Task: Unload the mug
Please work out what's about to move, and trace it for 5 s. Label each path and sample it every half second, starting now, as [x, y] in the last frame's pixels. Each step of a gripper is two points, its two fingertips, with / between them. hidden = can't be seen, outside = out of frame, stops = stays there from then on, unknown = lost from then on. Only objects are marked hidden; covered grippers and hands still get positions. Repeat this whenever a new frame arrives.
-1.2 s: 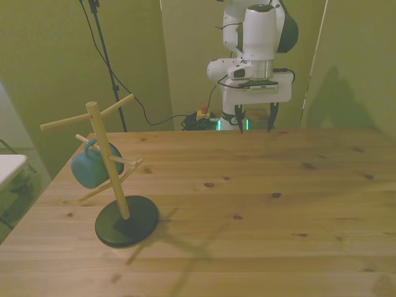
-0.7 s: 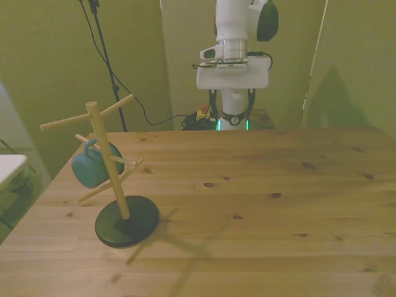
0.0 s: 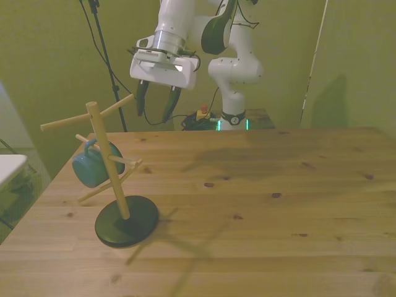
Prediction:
blue enamel mug: [97, 165] [97, 165] [97, 165] [96, 165] [96, 165] [96, 165] [94, 165] [88, 165] [94, 159] [94, 146] [101, 135]
gripper: [141, 114]/[164, 121] [111, 125]/[129, 135] [94, 143]/[114, 153] [80, 147]/[99, 158] [76, 147]/[95, 159] [81, 150]/[93, 158] [89, 155]/[93, 158] [95, 153]/[96, 153] [98, 140]/[98, 140] [95, 126]/[95, 126] [86, 123]/[86, 123]

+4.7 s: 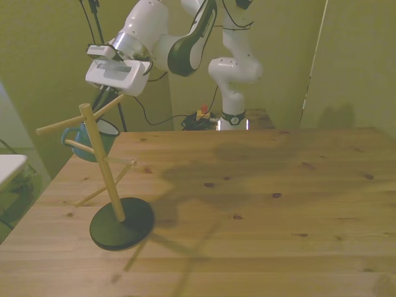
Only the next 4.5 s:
blue enamel mug: [93, 140] [107, 131] [168, 130] [206, 148] [207, 164] [206, 170] [206, 173] [204, 174] stops
gripper: [91, 123]/[92, 123] [97, 119]/[97, 119] [159, 115]/[159, 115] [196, 140]/[196, 140] [193, 155]/[194, 155] [192, 163]/[193, 163] [192, 165]/[193, 165] [188, 164]/[192, 164] [182, 142]/[198, 141] [219, 138]/[252, 133]

